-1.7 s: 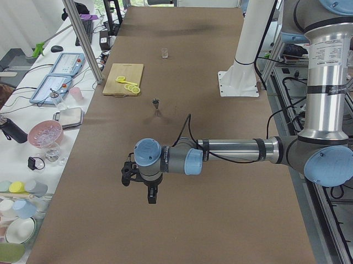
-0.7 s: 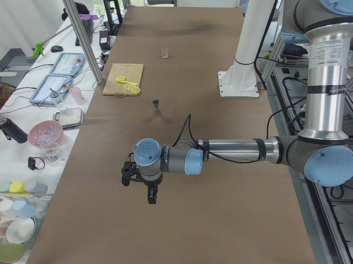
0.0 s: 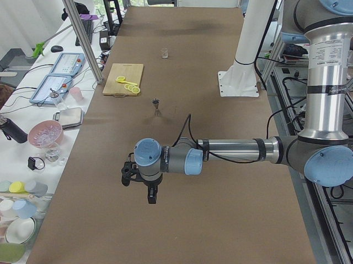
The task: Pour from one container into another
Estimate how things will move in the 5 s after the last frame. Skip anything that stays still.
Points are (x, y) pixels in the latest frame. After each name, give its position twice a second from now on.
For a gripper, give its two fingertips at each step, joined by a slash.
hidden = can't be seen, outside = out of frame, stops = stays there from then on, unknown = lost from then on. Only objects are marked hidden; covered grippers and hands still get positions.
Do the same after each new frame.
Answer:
robot's left gripper: (154, 199)/(156, 178) (154, 199)/(156, 178) (154, 198)/(155, 178) (154, 198)/(155, 178) (154, 198)/(155, 178) (154, 198)/(155, 177) (154, 197)/(156, 176) (156, 195)/(158, 175) (157, 194)/(159, 174) (156, 192)/(159, 172) (157, 190)/(157, 170)
robot's right gripper: (174, 6)/(175, 0) (174, 6)/(174, 1) (175, 8)/(173, 3) (171, 9)/(169, 4) (167, 8)/(164, 3) (165, 8)/(160, 4) (164, 11)/(158, 8) (165, 20)/(158, 17) (168, 28)/(160, 25) (171, 35)/(163, 33) (173, 40)/(164, 38)

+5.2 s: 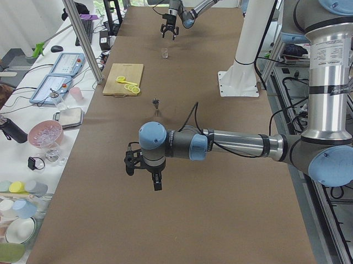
robot's left gripper: (158, 186)/(156, 166) (154, 171)/(150, 154) (148, 145)/(146, 129) (153, 121)/(151, 107) (158, 103)/(155, 91) (165, 94)/(164, 82) (176, 86)/(174, 75) (179, 89)/(176, 78) (175, 93)/(173, 82) (175, 94)/(174, 84) (177, 96)/(174, 85)
robot's right gripper: (173, 41)/(164, 39) (172, 42)/(163, 40) (172, 42)/(163, 40) (174, 42)/(164, 40) (176, 42)/(166, 41) (171, 45)/(161, 43) (171, 48)/(161, 47) (172, 50)/(162, 49) (171, 52)/(160, 51) stops

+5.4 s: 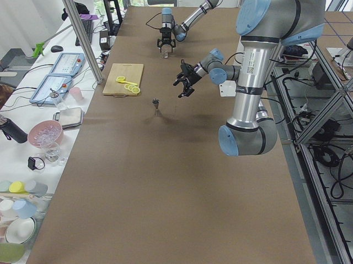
small clear glass cup: (164, 53) (165, 53) (165, 53) (165, 53) (166, 53) (166, 53) (166, 53) (164, 51) (160, 46) (157, 43) (156, 40)
robot's left gripper: (178, 97)/(174, 86) (177, 103)/(172, 92) (173, 104)/(168, 94) (168, 104)/(164, 94) (165, 109)/(161, 100) (162, 113)/(158, 103) (158, 113)/(154, 104) stops
robot's right gripper: (172, 54)/(162, 54) (172, 55)/(162, 55) (172, 56)/(162, 55) (172, 56)/(162, 56) (172, 57)/(162, 56) (171, 57)/(163, 57) (170, 57)/(164, 57) (168, 56)/(163, 56) (164, 51)/(158, 50) (159, 48)/(154, 47) (157, 46)/(151, 45)

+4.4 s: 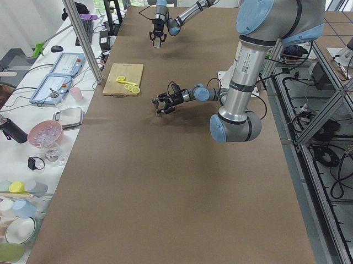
small clear glass cup: (157, 43) (156, 41) (155, 38) (154, 36) stops
steel double-cone jigger: (157, 107) (157, 107) (157, 107) (157, 107) (157, 107) (157, 107) (155, 105) (151, 100) (147, 96) (151, 83) (155, 78)
robot's left gripper: (157, 112)/(153, 103) (158, 112)/(154, 103) (157, 112)/(154, 104) (157, 111)/(154, 105) (157, 112)/(154, 106) (157, 112)/(155, 106) (156, 110)/(155, 108) (154, 107)/(153, 105) (147, 99)/(146, 97) (150, 85)/(150, 84) (154, 80)/(155, 79)
robot's right gripper: (160, 48)/(154, 47) (157, 46)/(152, 45) (157, 44)/(151, 43) (158, 41)/(151, 40) stops

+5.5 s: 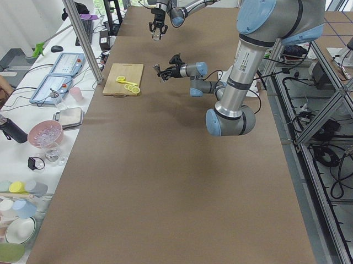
small clear glass cup: (157, 35) (157, 34) (157, 33) (158, 32) (163, 30) (169, 29) (172, 30) (174, 31) (176, 31) stops
steel double-cone jigger: (159, 73) (163, 68) (167, 64) (171, 59) (172, 57) (174, 56) stops
robot's left gripper: (158, 75)/(160, 74) (163, 69)/(165, 68) (167, 66)/(169, 65) (169, 61)/(172, 60) (171, 58)/(174, 58) stops
robot's right gripper: (160, 41)/(154, 39) (160, 41)/(154, 39) (159, 39)/(153, 38) (161, 37)/(155, 36) (164, 37)/(158, 36) (171, 35)/(165, 33) (175, 37)/(169, 35) (178, 37)/(172, 35) (181, 37)/(174, 35) stops

